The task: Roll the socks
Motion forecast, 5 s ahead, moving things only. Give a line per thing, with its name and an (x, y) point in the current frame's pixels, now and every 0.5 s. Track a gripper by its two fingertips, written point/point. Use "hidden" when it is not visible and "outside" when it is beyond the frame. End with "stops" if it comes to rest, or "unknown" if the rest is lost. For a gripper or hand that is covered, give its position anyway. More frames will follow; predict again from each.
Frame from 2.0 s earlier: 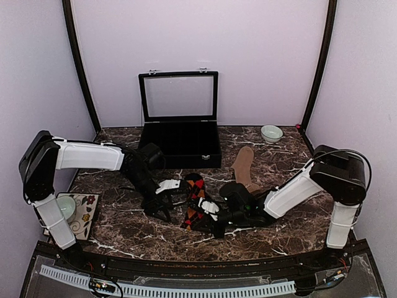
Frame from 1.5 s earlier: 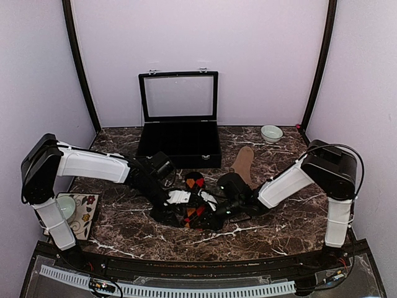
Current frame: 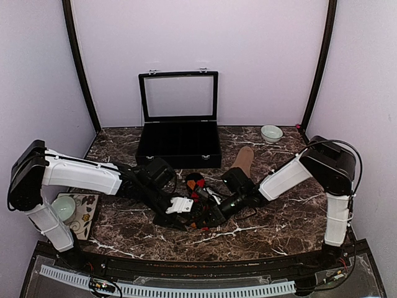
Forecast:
left gripper: (187, 230)/(190, 219) (193, 229)/(197, 219) (196, 231)/(199, 222) (196, 230)/(199, 223) (195, 230)/(198, 222) (195, 230)/(198, 222) (195, 229)/(198, 222) (196, 229)/(198, 223) (193, 230)/(197, 221) stops

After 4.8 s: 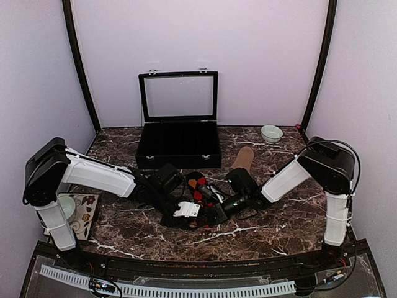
left gripper: (192, 230)/(195, 220) (194, 226)/(197, 217) (197, 224)/(198, 220) (196, 224)/(198, 221) (194, 229)/(196, 226) (190, 235)/(193, 233) (192, 234)/(194, 232) stops
right gripper: (202, 225)/(202, 222) (202, 225)/(202, 222) (202, 225)/(202, 222) (217, 226)/(210, 218) (240, 224)/(228, 213) (242, 225)/(231, 210) (223, 230)/(217, 218) (204, 236)/(203, 227) (202, 237)/(201, 229) (201, 237)/(200, 230) (199, 235)/(199, 231)

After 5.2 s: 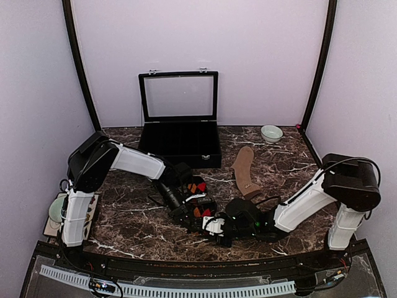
left gripper: (193, 232)/(195, 230) (182, 227)/(185, 219) (174, 225)/(178, 214) (177, 233)/(182, 221) (187, 230)/(191, 221) (198, 227)/(200, 222) (202, 224)/(204, 221) (200, 223)/(202, 220) (198, 225)/(200, 222) (194, 227)/(197, 225) (193, 228)/(197, 224)
right gripper: (198, 234)/(199, 231) (197, 231)/(198, 228) (198, 229)/(199, 226) (204, 228)/(204, 225) (207, 227)/(205, 223) (209, 226)/(207, 221) (217, 232)/(215, 223) (215, 234)/(215, 223) (207, 231)/(207, 222) (203, 233)/(203, 224) (201, 231)/(202, 227)

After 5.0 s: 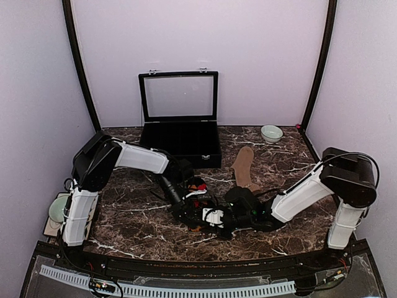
left gripper: (193, 228)/(197, 223) (180, 219)/(184, 209) (177, 225)/(182, 213) (187, 226)/(191, 215) (195, 226)/(199, 216) (199, 223)/(202, 218) (197, 226)/(200, 223) (195, 233)/(197, 230) (195, 232)/(197, 230) (195, 232)/(197, 229) (192, 231)/(198, 223)
right gripper: (201, 231)/(202, 227) (200, 226)/(202, 223) (200, 223)/(201, 220) (203, 222)/(203, 219) (205, 223)/(204, 219) (213, 224)/(210, 218) (224, 234)/(220, 226) (216, 240)/(215, 229) (206, 237)/(206, 228) (202, 234)/(203, 230) (201, 232)/(202, 229)

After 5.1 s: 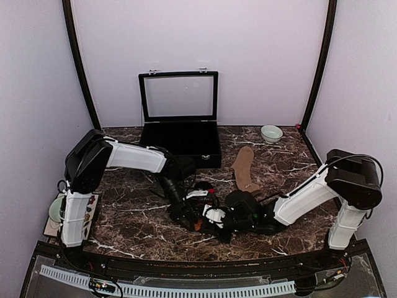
left gripper: (192, 231)/(198, 221) (172, 227)/(177, 215) (189, 232)/(195, 220) (198, 228)/(202, 219) (199, 229)/(203, 220) (200, 228)/(203, 219) (203, 227)/(206, 221) (205, 227)/(207, 223) (205, 229)/(208, 226) (205, 232)/(208, 228) (205, 232)/(208, 229)
right gripper: (201, 232)/(202, 228) (202, 226)/(203, 223) (206, 225)/(206, 222) (211, 223)/(210, 220) (211, 223)/(210, 220) (211, 223)/(210, 220) (211, 223)/(210, 220) (218, 224)/(215, 219) (232, 225)/(224, 216) (246, 225)/(233, 214) (237, 240)/(233, 230)

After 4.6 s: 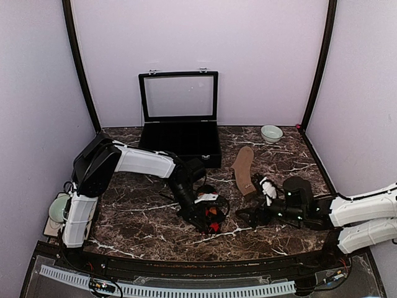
black, red and orange argyle sock: (210, 210) (210, 210) (210, 210) (209, 209) (208, 207) (208, 209) (209, 211) (208, 211) (203, 210) (199, 209) (199, 209)
left gripper: (205, 232)/(208, 229) (205, 232)/(208, 229) (205, 232)/(208, 229) (200, 231)/(203, 225) (187, 227)/(192, 215) (189, 213)/(194, 203) (203, 205)/(209, 198) (203, 203)/(208, 197) (193, 196)/(198, 191) (183, 189)/(188, 186) (186, 210)/(191, 202)
right gripper: (250, 225)/(236, 213) (232, 243)/(230, 233) (212, 237)/(212, 228) (209, 235)/(209, 229) (207, 231)/(208, 228) (208, 231)/(209, 228) (209, 234)/(209, 231) (207, 234)/(208, 231) (205, 232)/(206, 229) stops

